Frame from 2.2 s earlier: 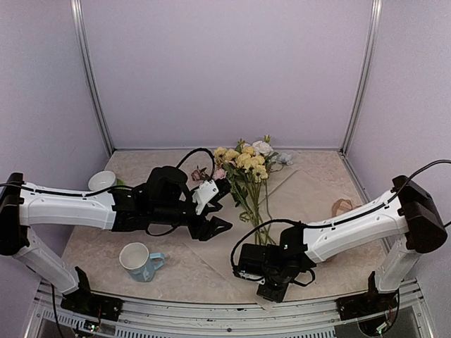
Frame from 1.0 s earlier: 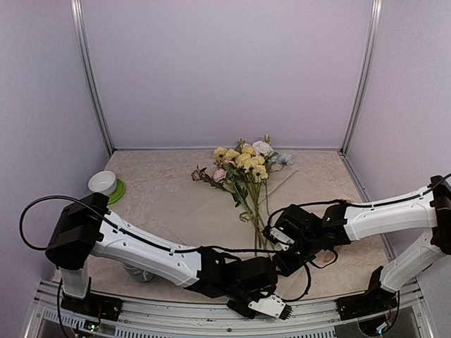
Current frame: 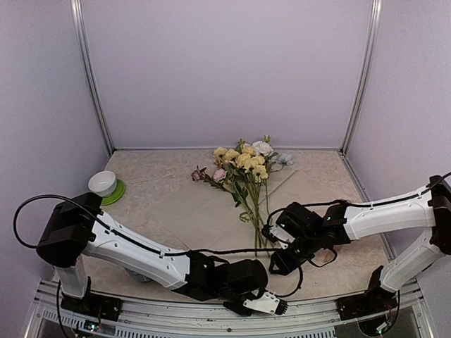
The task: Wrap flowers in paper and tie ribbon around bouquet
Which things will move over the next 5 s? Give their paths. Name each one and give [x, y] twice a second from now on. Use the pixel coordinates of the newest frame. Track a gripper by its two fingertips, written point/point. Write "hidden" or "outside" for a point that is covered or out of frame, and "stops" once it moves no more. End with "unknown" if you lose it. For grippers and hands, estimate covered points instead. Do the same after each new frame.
peach wrapping paper: [253, 223] [253, 223] [253, 223] [253, 222] [253, 220] [252, 216] stops
robot's left gripper: [264, 287]/[257, 306] [271, 291]/[262, 309] [269, 300]/[267, 304] [267, 292]/[266, 292] [261, 264]/[261, 264] [257, 227]/[257, 227] [257, 217]/[257, 217] [257, 217]/[257, 217] [262, 216]/[266, 228] [242, 244]/[245, 250] [237, 250]/[241, 256]
robot's right gripper: [270, 270]/[279, 264] [270, 271]/[279, 266] [270, 271]/[279, 266] [271, 270]/[279, 265] [270, 244]/[277, 239] [270, 228]/[275, 224] [269, 232]/[273, 229] [271, 234]/[272, 233] [270, 234]/[270, 234] [272, 237]/[272, 237] [277, 235]/[282, 235]

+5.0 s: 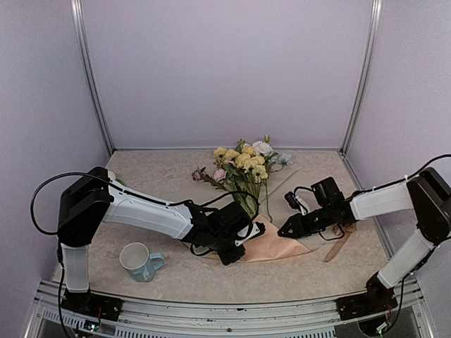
peach wrapping paper: [252, 213] [252, 213] [252, 213] [252, 213] [252, 213] [252, 213] [252, 212] [248, 210] [245, 208] [241, 206] [236, 204]
robot's left gripper: [237, 250]/[241, 256] [239, 250]/[242, 256] [239, 249]/[243, 256] [240, 249]/[244, 256] [241, 249]/[244, 256] [241, 249]/[244, 256] [261, 244]/[266, 255] [276, 238]/[281, 249] [276, 237]/[282, 246] [271, 234]/[276, 240] [259, 229]/[265, 235]
robot's right gripper: [279, 233]/[284, 232] [302, 202]/[318, 199] [297, 231]/[316, 235] [295, 251]/[313, 261] [298, 244]/[310, 254] [308, 250]/[308, 250] [310, 248]/[310, 248] [308, 240]/[308, 240] [296, 227]/[296, 227] [280, 222]/[280, 222] [270, 229]/[270, 229]

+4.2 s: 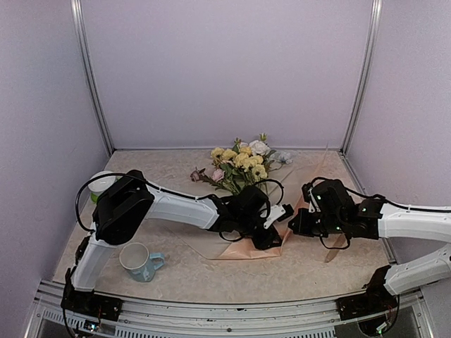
peach wrapping paper: [243, 207] [238, 205] [233, 204] [231, 203] [229, 202] [227, 203] stops
robot's left gripper: [275, 236]/[280, 244] [263, 231]/[268, 237] [253, 217]/[261, 223] [225, 237]/[237, 244] [234, 243]/[235, 243] [236, 241]/[236, 241] [234, 236]/[240, 239] [225, 211]/[236, 214] [235, 212]/[238, 212] [232, 212]/[232, 212] [230, 216]/[230, 216]
robot's right gripper: [290, 224]/[290, 224] [273, 223]/[273, 223] [269, 228]/[269, 228] [267, 226]/[267, 226] [263, 224]/[263, 224] [246, 228]/[246, 228] [240, 236]/[240, 236] [240, 237]/[240, 237] [239, 237]/[239, 237] [235, 239]/[245, 232] [261, 234]/[274, 235]

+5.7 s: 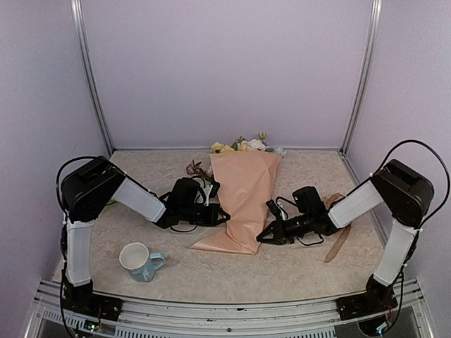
peach wrapping paper: [222, 204] [227, 207] [230, 211] stops
robot's left gripper: [228, 217]/[228, 217] [236, 222]/[236, 222] [241, 228]/[241, 228] [240, 228]/[240, 228] [229, 214]/[235, 216] [246, 257]/[249, 262] [233, 267]/[235, 271] [217, 265]/[219, 267] [203, 268]/[204, 270] [199, 243]/[203, 247] [214, 260]/[220, 273]
robot's right gripper: [258, 239]/[258, 239] [267, 243]/[267, 243] [272, 247]/[279, 248] [249, 240]/[250, 240] [246, 252]/[246, 252] stops

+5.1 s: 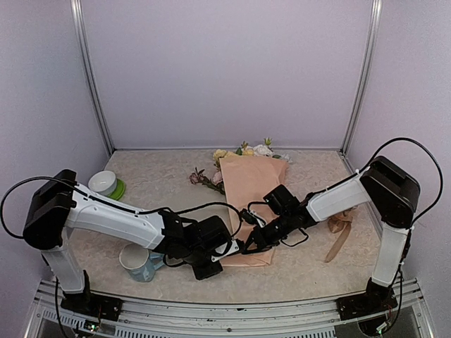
peach wrapping paper: [230, 211] [230, 210] [230, 210] [230, 210] [230, 210] [230, 210] [230, 210] [232, 209] [234, 209] [244, 206] [254, 204]
robot's left gripper: [213, 260]/[218, 273] [211, 259]/[212, 264] [208, 252]/[208, 252] [211, 223]/[220, 235] [147, 192]/[164, 193] [151, 213]/[169, 213] [146, 210]/[165, 211] [170, 208]/[183, 206] [186, 214]/[186, 214] [218, 188]/[218, 188] [244, 187]/[245, 187]

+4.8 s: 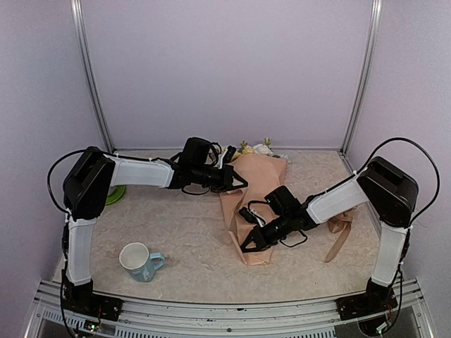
robot's left gripper: [246, 185]/[246, 185] [249, 193]/[249, 193] [246, 200]/[246, 200] [246, 199]/[246, 199] [272, 186]/[272, 186] [270, 198]/[271, 198] [269, 199]/[269, 199] [269, 199]/[269, 199] [252, 167]/[273, 173] [260, 202]/[278, 226] [251, 221]/[263, 247]
robot's right gripper: [242, 250]/[242, 250] [245, 249]/[245, 248] [267, 222]/[272, 222] [277, 223]/[281, 223] [269, 224]/[271, 224] [271, 220]/[276, 220] [279, 197]/[293, 194] [271, 210]/[276, 208] [279, 213]/[279, 213] stops

